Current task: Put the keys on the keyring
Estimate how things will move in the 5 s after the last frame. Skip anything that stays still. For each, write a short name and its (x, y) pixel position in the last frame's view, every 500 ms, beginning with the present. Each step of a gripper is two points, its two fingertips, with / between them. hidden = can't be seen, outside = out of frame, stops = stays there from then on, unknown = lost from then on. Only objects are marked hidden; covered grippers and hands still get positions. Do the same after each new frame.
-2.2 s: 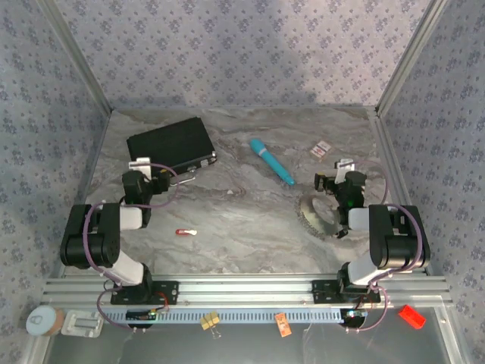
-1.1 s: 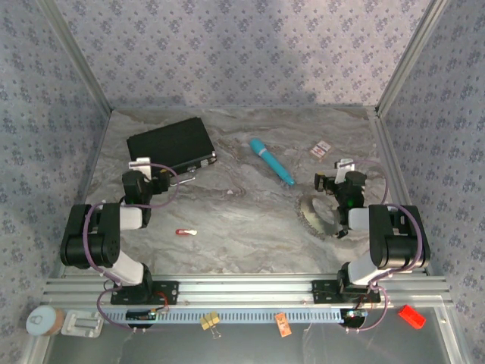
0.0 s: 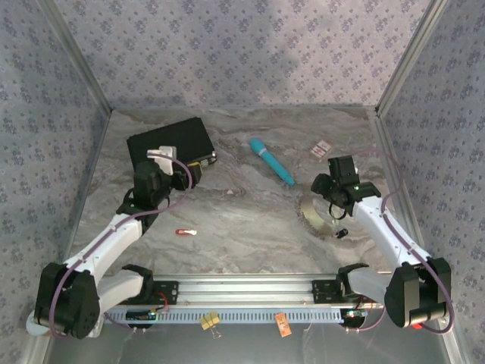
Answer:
metal keyring plate with small rings: (318, 215) (318, 215) (318, 214) (317, 213) (316, 213) (316, 213) (305, 208) stops
black-headed key: (340, 234) (340, 234) (340, 234) (340, 234) (340, 234) (333, 235) (317, 237) stops
robot's left gripper: (171, 163)/(196, 164) (190, 180)/(213, 182) (202, 189)/(225, 192) (201, 188)/(224, 191) (198, 186)/(221, 190) (196, 187)/(220, 190) (195, 187)/(219, 191) (193, 187)/(216, 190) (194, 190)/(217, 193) stops
robot's right gripper: (318, 185)/(334, 194) (309, 194)/(326, 203) (324, 203)/(346, 219) (313, 209)/(335, 225) (308, 205)/(330, 221) (306, 208)/(327, 223) (300, 204)/(321, 214) (300, 218)/(307, 220) (302, 228)/(309, 231) stops

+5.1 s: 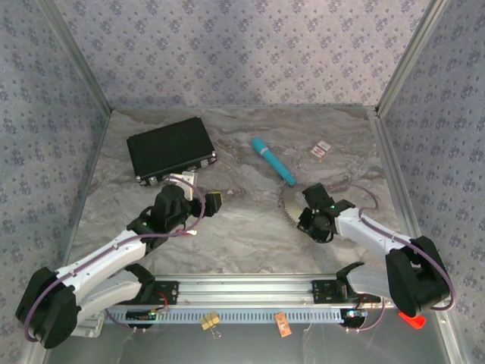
metal keyring plate with small rings: (304, 207) (302, 205) (300, 204) (300, 203) (300, 202) (299, 201) (298, 199) (297, 198) (293, 195) (279, 192) (265, 199)
black-headed key: (318, 238) (318, 238) (318, 237) (318, 237) (317, 236) (315, 234) (313, 232) (312, 231) (311, 229) hidden hidden
blue toy microphone: (274, 161) (274, 161) (274, 161) (274, 161) (274, 161) (274, 160) (274, 160) (274, 160) (276, 159) (283, 152) (289, 150)
robot's left gripper: (194, 191)/(218, 194) (195, 191)/(218, 194) (195, 191)/(218, 194) (195, 191)/(218, 194) (195, 191)/(218, 194) (195, 191)/(218, 194) (195, 191)/(218, 194) (195, 191)/(218, 194) (193, 188)/(218, 192) (197, 170)/(219, 180) (210, 171)/(222, 181)
robot's right gripper: (302, 228)/(306, 231) (304, 228)/(305, 229) (305, 227)/(305, 227) (303, 225)/(307, 227) (304, 225)/(306, 226) (303, 222)/(305, 223) (301, 220)/(303, 221) (302, 220)/(303, 221) (305, 206)/(305, 206) (292, 176)/(292, 176) (263, 179)/(263, 179)

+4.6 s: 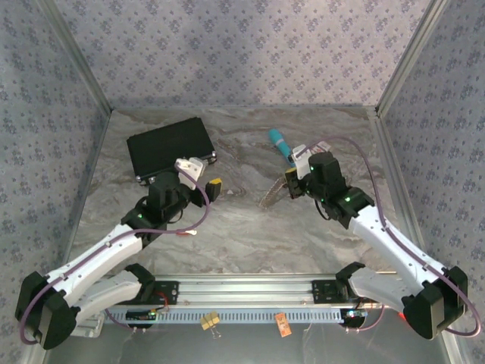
metal keyring plate with small rings: (277, 191) (262, 201) (247, 211) (235, 219) (234, 215) (226, 203) (227, 216) (226, 222) stops
blue toy microphone: (285, 151) (290, 149) (296, 148) (300, 146) stops
robot's left gripper: (198, 169)/(218, 180) (215, 172)/(224, 181) (231, 194)/(234, 201) (234, 199)/(236, 204) (232, 200)/(232, 200) (222, 185)/(222, 185) (224, 200)/(224, 200) (224, 211)/(224, 211) (223, 220)/(223, 220) (221, 223)/(222, 223) (221, 224)/(221, 224)
robot's right gripper: (288, 173)/(288, 173) (257, 182)/(257, 182) (240, 196)/(240, 196) (237, 201)/(237, 201) (238, 202)/(241, 189) (234, 221)/(237, 212) (230, 213)/(233, 207) (225, 216)/(228, 208) (227, 218)/(229, 213) (224, 221)/(225, 215) (223, 223)/(225, 216)

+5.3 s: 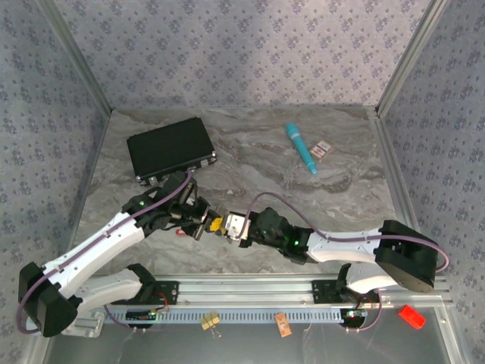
metal keyring plate with small rings: (224, 225) (224, 225) (226, 223) (231, 217) (234, 216) (237, 214) (238, 214) (239, 214) (238, 213) stops
black-headed key: (218, 231) (217, 231) (217, 230) (219, 226) (223, 226) (227, 227) (227, 229) (228, 228) (227, 226) (232, 225) (234, 225)
robot's left gripper: (221, 224)/(221, 224) (221, 223)/(221, 223) (222, 222)/(222, 222) (192, 197)/(202, 186) (213, 207)/(218, 216) (222, 212)/(224, 220) (224, 217)/(225, 219) (226, 219)/(226, 219) (220, 204)/(226, 222) (175, 207)/(192, 205) (177, 239)/(187, 228)
robot's right gripper: (222, 225)/(224, 218) (221, 224)/(222, 218) (221, 220)/(221, 220) (224, 217)/(224, 216) (229, 214)/(229, 214) (231, 217)/(231, 216) (229, 218)/(229, 218) (230, 219)/(230, 216) (231, 215)/(231, 215) (236, 216)/(236, 215) (236, 216)/(236, 216)

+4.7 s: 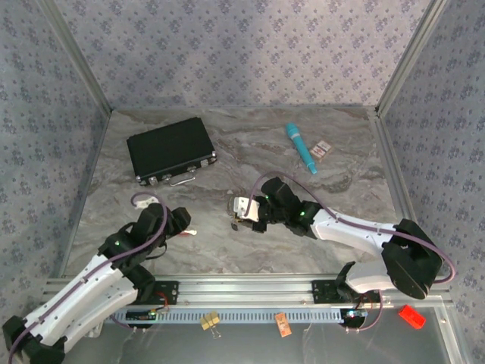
robot's left gripper: (170, 223)/(185, 214) (179, 240)/(187, 231) (186, 224)/(195, 220) (192, 230)/(202, 226) (194, 238)/(204, 234) (195, 243)/(205, 241) (193, 244)/(201, 243) (193, 243)/(193, 243) (188, 240)/(201, 239) (191, 247)/(202, 246) (194, 241)/(195, 241)

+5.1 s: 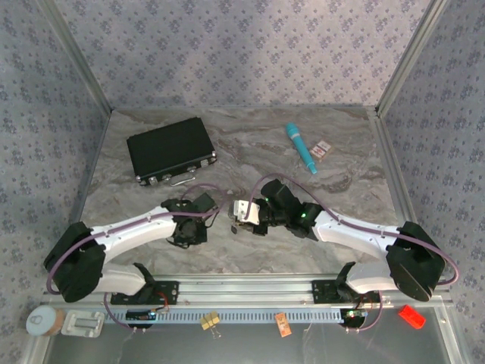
metal keyring plate with small rings: (239, 212) (239, 213) (239, 213) (239, 214) (239, 214) (239, 216) (240, 221) (240, 226) stops
black-headed key: (234, 228) (235, 230) (234, 229) (233, 229) (233, 229) (233, 230) (231, 231) (229, 233) (228, 234) stops
key with red tag: hidden (197, 232) (197, 232) (196, 232) (196, 233) (199, 230) (207, 225) (214, 219) (221, 222) (224, 225) (224, 227)
robot's left gripper: (192, 239)/(195, 239) (184, 235)/(192, 231) (190, 230)/(198, 226) (192, 230)/(195, 228) (192, 230)/(195, 229) (192, 228)/(192, 228) (198, 199)/(198, 199) (214, 214)/(214, 214) (221, 222)/(221, 222) (223, 225)/(223, 225) (223, 226)/(223, 226)
robot's right gripper: (236, 219)/(236, 219) (236, 220)/(236, 220) (236, 220)/(236, 220) (236, 221)/(236, 220) (236, 221)/(236, 220) (236, 221)/(236, 220) (236, 221)/(236, 221) (234, 222)/(234, 222) (231, 226)/(231, 226) stops

